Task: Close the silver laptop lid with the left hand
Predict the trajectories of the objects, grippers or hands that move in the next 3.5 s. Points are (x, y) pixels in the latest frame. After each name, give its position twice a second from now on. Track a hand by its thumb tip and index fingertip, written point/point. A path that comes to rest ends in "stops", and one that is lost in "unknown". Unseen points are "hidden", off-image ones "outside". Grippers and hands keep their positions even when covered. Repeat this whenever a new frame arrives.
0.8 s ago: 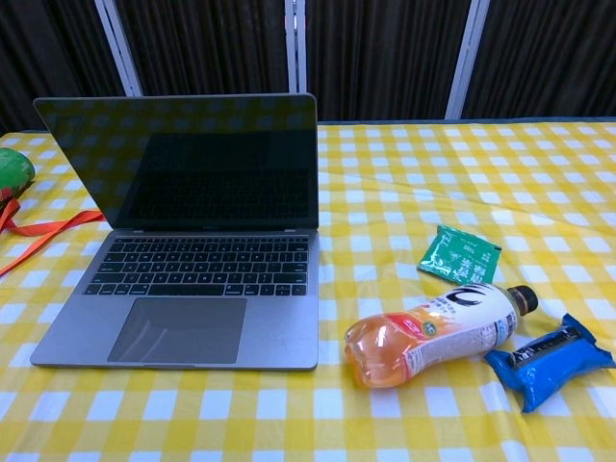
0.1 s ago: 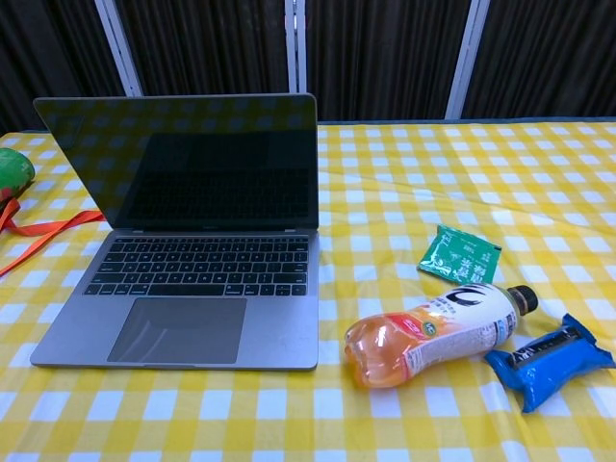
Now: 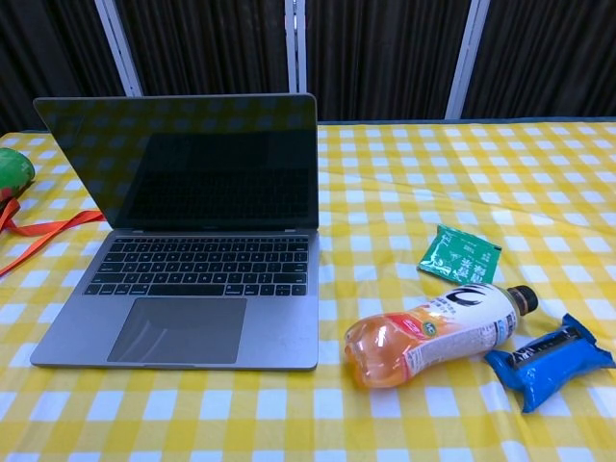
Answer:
silver laptop: (192, 231) (192, 231) (192, 231) (190, 243) (186, 280) (183, 301) (187, 303) (190, 304)
left robot hand: outside (58, 74)/(134, 62) (94, 68)/(156, 95) (83, 76)/(150, 118) (76, 149)/(143, 188) (98, 221)/(157, 254) (111, 246)/(168, 277) (121, 266)/(176, 295)

